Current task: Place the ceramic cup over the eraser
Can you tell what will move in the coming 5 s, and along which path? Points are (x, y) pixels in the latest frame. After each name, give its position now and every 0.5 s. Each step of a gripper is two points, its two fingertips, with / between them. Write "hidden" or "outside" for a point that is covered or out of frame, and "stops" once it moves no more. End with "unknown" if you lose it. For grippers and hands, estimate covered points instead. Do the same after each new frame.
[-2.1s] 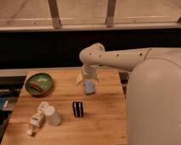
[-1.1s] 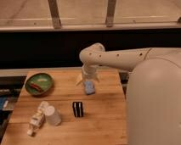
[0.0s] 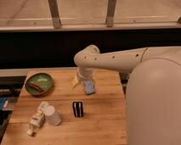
white ceramic cup: (53, 116) (53, 116) (53, 116) (53, 116) (53, 116) (53, 116) (53, 116) (53, 116) (55, 111) (58, 103) (61, 95)
robot's right gripper: (75, 88)/(92, 82) (60, 99)/(78, 88) (48, 107)/(66, 92) (42, 116)/(60, 98) (43, 119)/(59, 101) (44, 117)/(61, 100) (46, 117)/(62, 101) (46, 119)/(62, 104) (51, 116)/(57, 110) (54, 110)/(55, 109) (59, 94)/(60, 93)

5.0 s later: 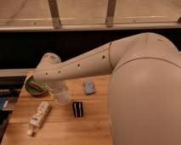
white ceramic cup: (61, 95) (71, 86) (81, 76) (84, 87) (84, 98) (83, 99) (81, 101) (79, 101) (78, 102) (78, 104) (78, 106)
robot's right gripper: (59, 94)/(60, 93) (67, 77)/(69, 76) (79, 73)/(81, 73) (83, 85)/(85, 84) (83, 94)/(85, 93) (83, 96)/(84, 95) (80, 97)/(81, 96) (78, 97)/(79, 97) (77, 98)/(78, 97) (77, 99)/(78, 98) (78, 101)/(79, 100)

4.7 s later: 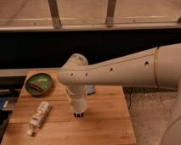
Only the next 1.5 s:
white ceramic cup: (78, 104) (79, 107) stops
robot's right gripper: (77, 100)/(78, 99) (78, 102)/(80, 102) (75, 105)/(83, 101) (70, 108)/(87, 97)

